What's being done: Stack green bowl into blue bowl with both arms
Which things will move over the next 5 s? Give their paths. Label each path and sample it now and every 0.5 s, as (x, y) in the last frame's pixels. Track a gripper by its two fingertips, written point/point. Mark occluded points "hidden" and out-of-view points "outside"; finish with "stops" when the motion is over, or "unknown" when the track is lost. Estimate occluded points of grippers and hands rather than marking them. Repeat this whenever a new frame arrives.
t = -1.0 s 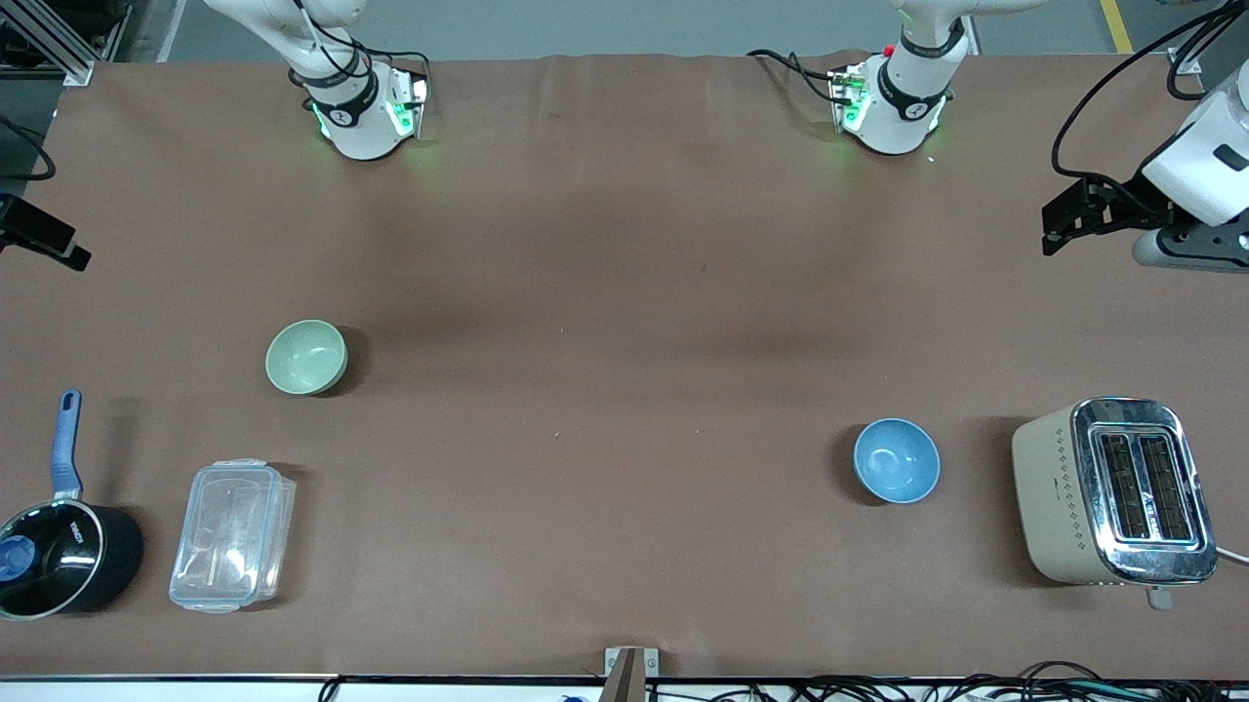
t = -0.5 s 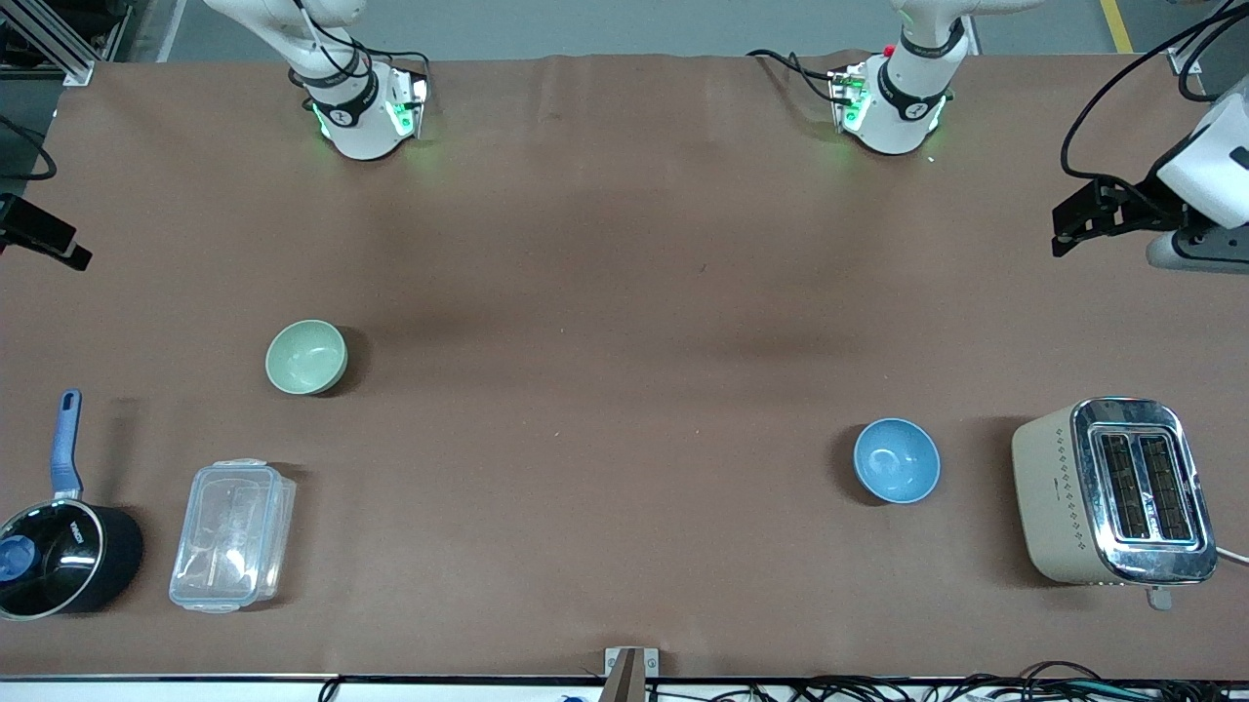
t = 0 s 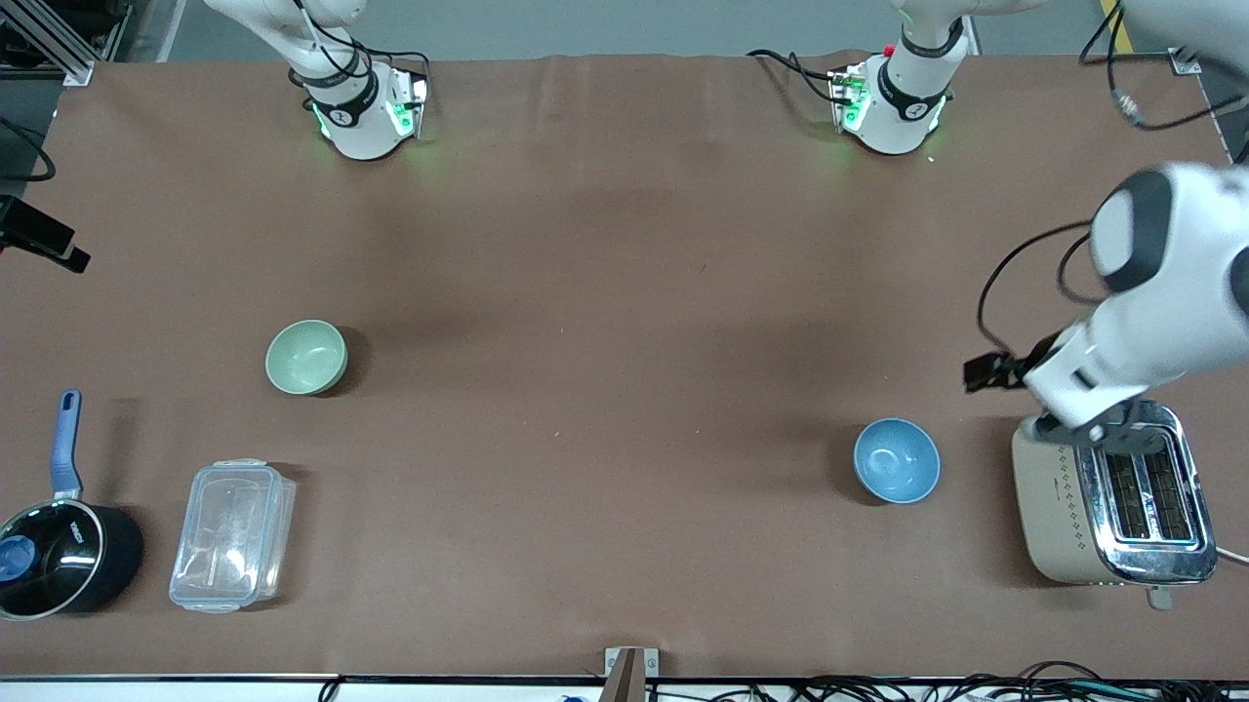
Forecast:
green bowl: (306, 357) (306, 357) (306, 357) (306, 357) (306, 357) (307, 357) (310, 357) (339, 349) (486, 354) (584, 362) (614, 348)
blue bowl: (896, 460) (896, 460) (894, 454) (870, 451) (743, 409) (634, 362) (611, 357) stops
robot's left gripper: (971, 386)/(1040, 394) (920, 439)/(975, 446) (914, 446)/(937, 449) (921, 460)/(924, 460) (774, 417)/(777, 418) (667, 361)/(670, 361) (641, 357)/(647, 357) (667, 385)/(714, 381) (907, 386)/(979, 378) (1035, 291)/(1121, 287) (1077, 253)/(1168, 249)
robot's right gripper: (4, 254)/(83, 265) (5, 254)/(84, 264) (49, 277)/(122, 287) (181, 334)/(236, 341) (247, 353)/(295, 359) (266, 360)/(297, 363) (278, 356)/(282, 357) (294, 346)/(297, 346) (462, 340)/(465, 341) (553, 353)/(555, 354) (580, 336)/(582, 337)

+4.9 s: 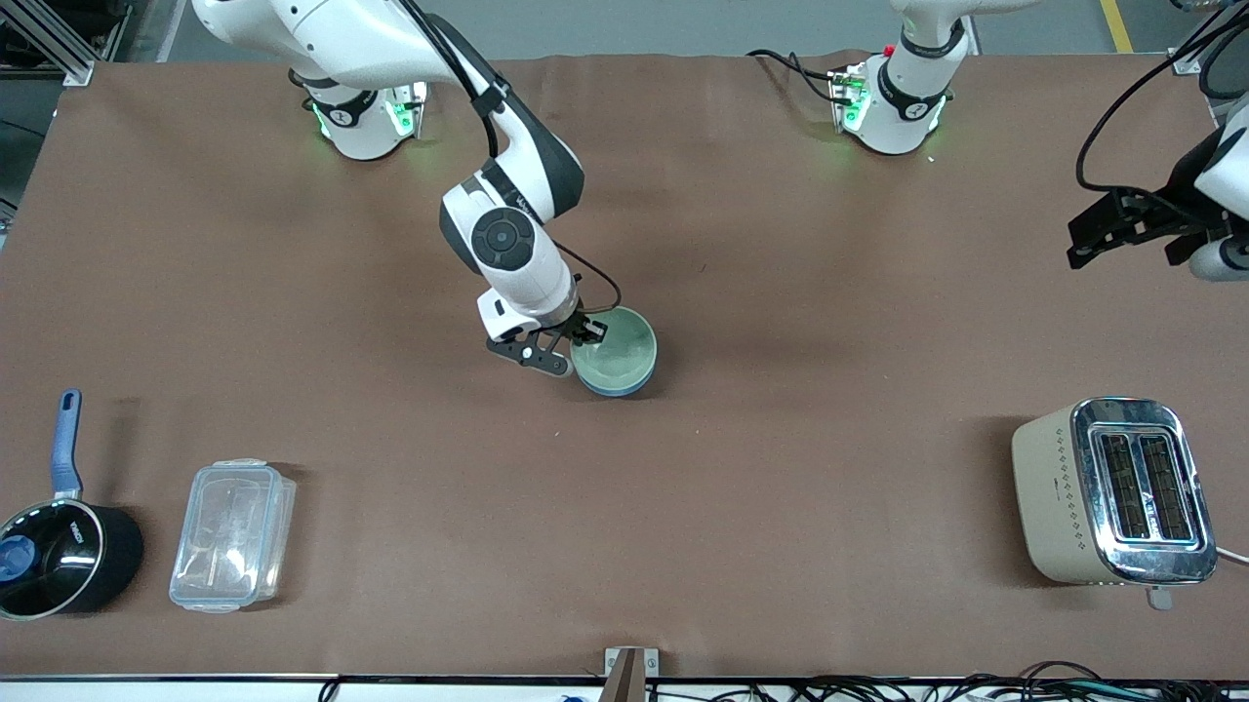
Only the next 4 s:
robot's left gripper: (1074, 261)/(1164, 257) (1074, 243)/(1164, 238) (1066, 245)/(1155, 241) (1062, 249)/(1151, 246) (1051, 257)/(1139, 255) stops
robot's right gripper: (578, 338)/(581, 339) (583, 332)/(586, 333) (585, 329)/(588, 330) (585, 331)/(591, 333) (559, 338)/(588, 349) (411, 340)/(467, 351) (215, 339)/(274, 347) (39, 278)/(109, 287) outside/(44, 245)

